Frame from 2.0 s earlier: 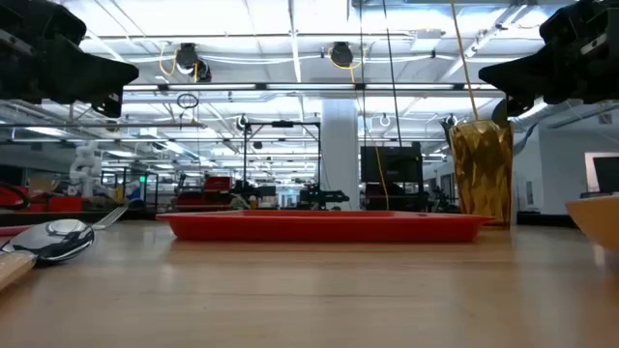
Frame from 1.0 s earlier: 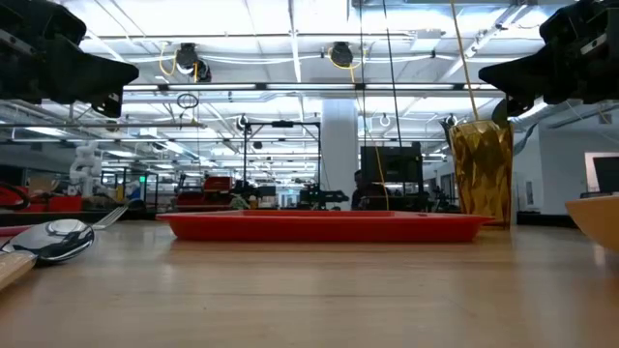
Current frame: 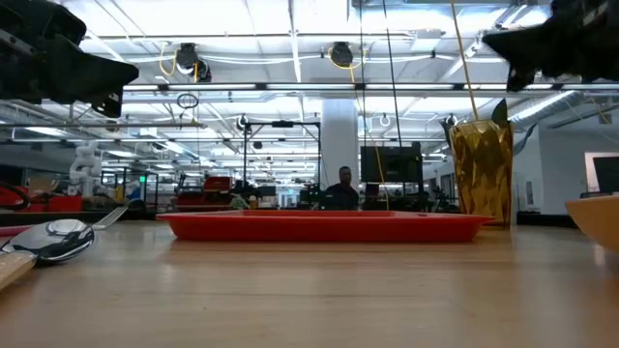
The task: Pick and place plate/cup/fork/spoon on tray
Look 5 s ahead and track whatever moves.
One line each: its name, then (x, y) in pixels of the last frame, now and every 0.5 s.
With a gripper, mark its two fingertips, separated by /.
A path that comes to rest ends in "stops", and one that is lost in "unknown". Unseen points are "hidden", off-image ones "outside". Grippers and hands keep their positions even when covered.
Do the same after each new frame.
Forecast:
gold faceted cup: (483, 175) (483, 175) (483, 175) (483, 175) (483, 175) (483, 175) (483, 175) (478, 171) (441, 130) (416, 133) (396, 150)
robot's left gripper: (136, 71)/(134, 70) (136, 71)/(134, 69) (136, 71)/(134, 69) (136, 71)/(134, 69) (136, 71)/(134, 69) (136, 71)/(134, 69) (136, 71)/(134, 70) (136, 71)/(134, 69) (136, 73)/(134, 71) (139, 93)/(137, 91) (143, 111)/(141, 109)
robot's right gripper: (485, 30)/(485, 30) outside outside outside (460, 37)/(460, 38) (486, 99)/(478, 103) (491, 131)/(482, 132) (484, 134)/(483, 134) (450, 89)/(450, 89) (395, 84)/(395, 84) (384, 119)/(384, 119)

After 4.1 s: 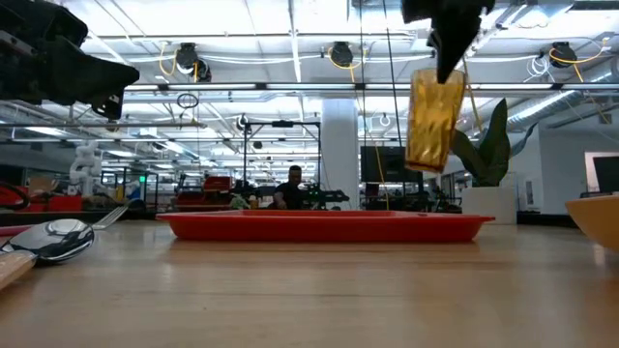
gold faceted cup: (432, 120) (412, 137) (392, 154) (376, 170) (374, 178) stops
robot's left gripper: (137, 75)/(134, 74) (140, 98)/(137, 96) (143, 112)/(141, 110) (143, 112)/(141, 110) (143, 112)/(141, 110) (143, 112)/(141, 110) (130, 102)/(128, 99) (91, 25)/(86, 21) (113, 6)/(108, 2) outside outside
robot's right gripper: (439, 82)/(439, 82) (392, 91)/(392, 91) (382, 123)/(382, 123) (377, 137)/(377, 137) (375, 147)/(375, 147) (373, 145)/(374, 145) (373, 78)/(375, 80) outside outside outside outside

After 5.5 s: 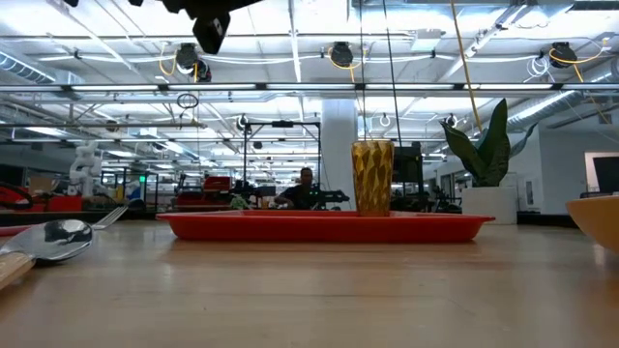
orange plate: (607, 222) (603, 164) (598, 105) (573, 52) (468, 31) (379, 52) (307, 82) (305, 142) (313, 175) (317, 192) (318, 209)
robot's left gripper: outside (281, 2)/outside (281, 7)/(280, 3) (275, 79)/(274, 76) (228, 79)/(226, 74) (115, 97)/(109, 91) (93, 109)/(87, 104) (116, 120)/(111, 116) (137, 125)/(133, 121) stops
robot's right gripper: outside outside outside outside outside (386, 11)/(386, 11) (321, 62)/(321, 62) (316, 134)/(316, 134) (325, 168)/(325, 168) (329, 185)/(329, 184) (326, 181)/(325, 178)

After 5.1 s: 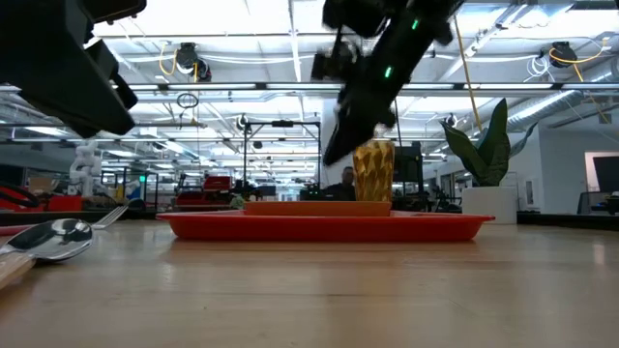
orange plate: (317, 213) (317, 213) (317, 213) (317, 213) (317, 213) (317, 213) (317, 213) (317, 213) (317, 213) (320, 213) (330, 213)
red-handled fork: (56, 226) (56, 226) (56, 226) (56, 226) (56, 226) (59, 226) (74, 224) (89, 224) (89, 224) (88, 224) (84, 225)
red tray: (325, 225) (325, 225) (325, 225) (325, 225) (325, 225) (325, 225) (325, 225) (325, 225) (325, 225) (335, 225) (369, 226)
robot's left gripper: (124, 126)/(120, 122) (91, 173)/(91, 172) (71, 192)/(73, 193) (50, 210)/(63, 216) (52, 229)/(66, 235) (61, 233)/(66, 236) (74, 223)/(77, 225) (135, 176)/(136, 176) (128, 199)/(135, 199) (122, 229)/(127, 232) (117, 208)/(117, 208)
robot's right gripper: (326, 159)/(326, 156) (364, 31)/(363, 36) (386, 35)/(384, 40) (389, 36)/(386, 41) (389, 36)/(386, 41) (392, 41)/(388, 45) (392, 41)/(388, 45) (392, 41)/(388, 45) (398, 45)/(393, 49) (399, 47)/(394, 51) (372, 52)/(367, 57)

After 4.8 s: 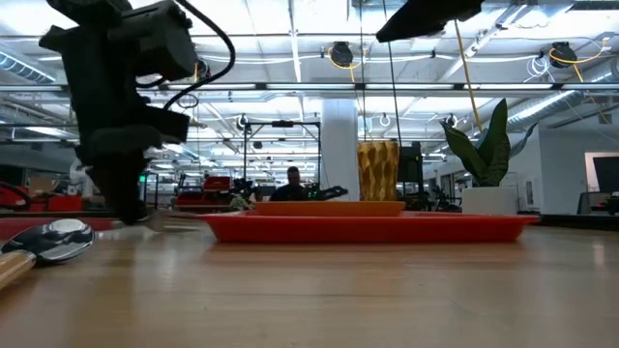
red-handled fork: (85, 225) (81, 225) (81, 225) (81, 225) (89, 186) (170, 147) (213, 135) (215, 136) (234, 131) (267, 128) (298, 131)
robot's left gripper: (130, 226)/(131, 226) (147, 169)/(147, 169) (122, 207)/(125, 208) (114, 231)/(115, 233) (133, 195)/(133, 195) (230, 117)/(230, 116) (244, 127)/(244, 126) (244, 128)/(244, 127) (245, 124)/(246, 119) (277, 60)/(279, 48) (285, 39)/(290, 30)
robot's right gripper: (382, 33)/(377, 39) (367, 88)/(364, 89) (369, 91)/(366, 92) (370, 91)/(366, 92) (361, 80)/(359, 83) (330, 37)/(331, 43) (303, 64)/(307, 67) (272, 86)/(277, 87) (281, 91)/(281, 91) (353, 74)/(353, 74) (369, 96)/(369, 96)

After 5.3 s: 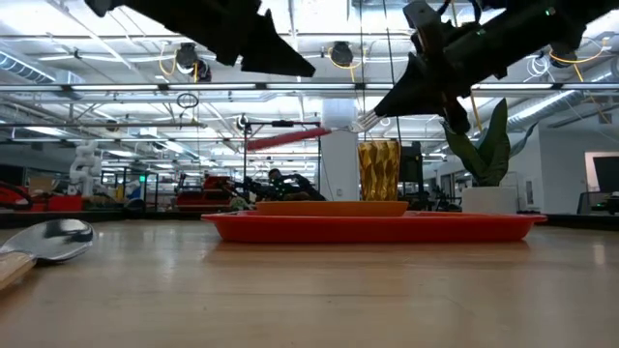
red-handled fork: (317, 132) (318, 123) (317, 111) (320, 112) (323, 113) (326, 114) (340, 163) (347, 198) (342, 212) (339, 218) (339, 219)
robot's left gripper: (307, 66)/(315, 71) (323, 90)/(335, 106) (327, 113)/(333, 124) (333, 116)/(335, 119) (338, 118)/(340, 120) (341, 125)/(343, 126) (366, 172)/(369, 172) (366, 217)/(369, 218) (354, 229)/(357, 231) (352, 223)/(358, 226) (352, 204)/(357, 203)
robot's right gripper: (376, 111)/(376, 111) (382, 116)/(382, 116) (379, 108)/(379, 108) (379, 107)/(379, 107) (378, 104)/(379, 107) (386, 54)/(389, 73) (408, 8)/(408, 31) (408, 14)/(408, 37) (408, 14)/(408, 37) (408, 14)/(408, 37) (410, 9)/(408, 33)

